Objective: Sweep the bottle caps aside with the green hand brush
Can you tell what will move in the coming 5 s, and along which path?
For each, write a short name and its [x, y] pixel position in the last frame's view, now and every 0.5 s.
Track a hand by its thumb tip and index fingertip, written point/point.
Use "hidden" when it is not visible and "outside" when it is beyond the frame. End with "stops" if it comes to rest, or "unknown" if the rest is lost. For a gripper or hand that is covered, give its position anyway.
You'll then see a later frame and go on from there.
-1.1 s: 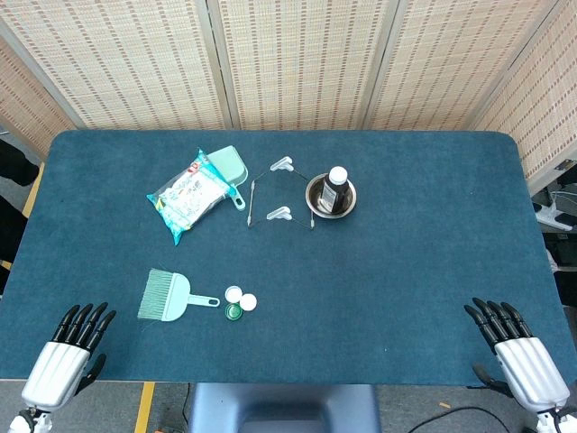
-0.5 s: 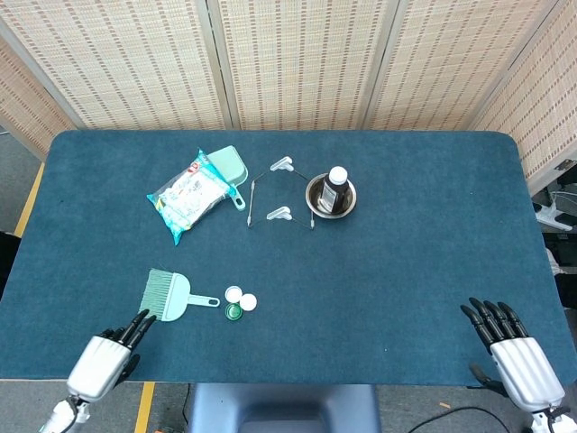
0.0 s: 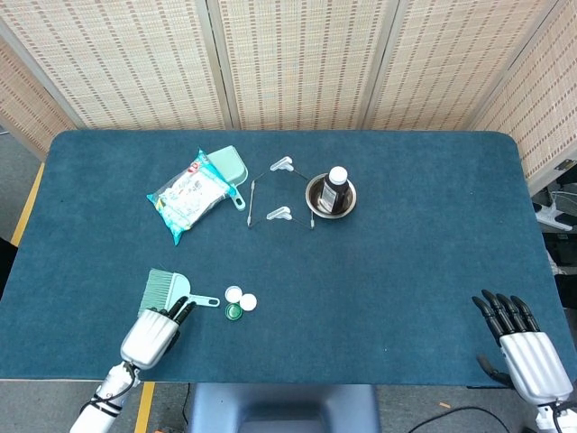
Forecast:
green hand brush: [173, 296] [173, 296] [173, 296] [174, 295] [190, 289] [205, 297] [231, 305] [270, 315] [276, 309] [204, 287] [165, 292]
white bottle cap: [234, 294] [234, 294] [234, 294] [234, 294] [234, 294] [234, 294] [234, 294] hidden [274, 296] stops
white bottle cap: [248, 302] [248, 302] [248, 302] [248, 302] [248, 302] [248, 302] [256, 304] [268, 307] hidden [292, 313] [292, 313]
green bottle cap: [234, 311] [234, 311] [234, 311] [234, 311] [234, 311] [234, 311] [234, 311] hidden hidden [286, 330] [286, 330]
left robot hand: [179, 332]/[195, 302] [190, 318]/[203, 293] [199, 313]/[212, 291] [202, 309]/[212, 290] [209, 303]/[215, 285] [214, 304]/[217, 288] [241, 312]/[243, 297] [282, 327]/[288, 312] [289, 324]/[296, 310] [225, 303]/[232, 287] [190, 303]/[204, 272]
right robot hand: [479, 357]/[473, 298] [480, 352]/[476, 294] [485, 352]/[483, 293] [486, 351]/[484, 292] [484, 352]/[481, 293] [484, 354]/[481, 294] [486, 354]/[484, 294] [488, 353]/[486, 292] [491, 350]/[490, 290] [483, 353]/[480, 294] [479, 354]/[475, 295]

